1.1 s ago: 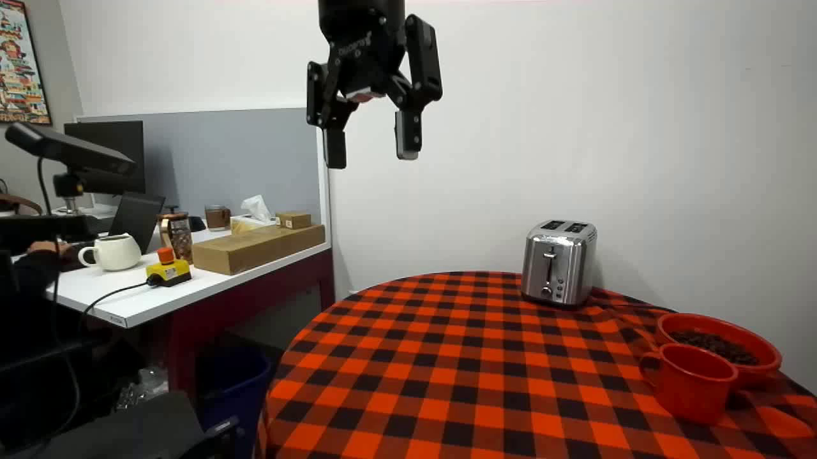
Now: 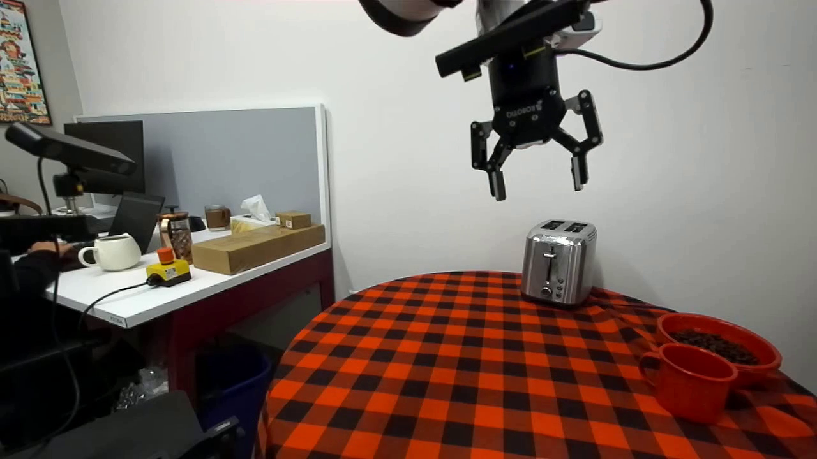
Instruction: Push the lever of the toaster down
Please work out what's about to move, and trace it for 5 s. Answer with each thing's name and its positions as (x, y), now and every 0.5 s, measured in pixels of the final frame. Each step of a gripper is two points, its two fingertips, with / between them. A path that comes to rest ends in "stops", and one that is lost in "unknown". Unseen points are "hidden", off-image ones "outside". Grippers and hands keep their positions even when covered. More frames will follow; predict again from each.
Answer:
gripper: (577, 192)/(504, 202) (590, 194)/(531, 204) (591, 188)/(537, 198) (592, 190)/(538, 200) (599, 217)/(548, 222) (590, 234)/(553, 235) (565, 239)/(556, 239) (557, 250)/(556, 250) (557, 256)/(556, 256) (553, 249)/(553, 249) (551, 260)/(551, 260)

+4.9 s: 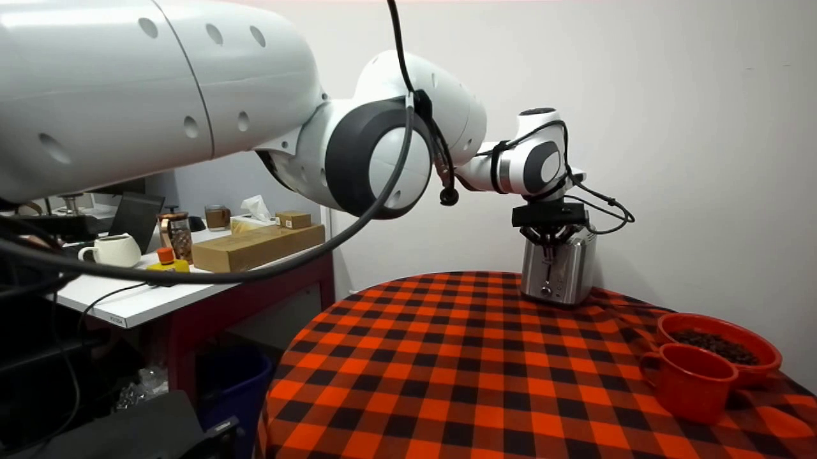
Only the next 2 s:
black toaster lever: (548, 263) (546, 280) stops
gripper: (552, 258)/(551, 258) (547, 275)/(547, 275) (547, 281)/(547, 281) (551, 286)/(532, 284) (546, 255)/(507, 250)

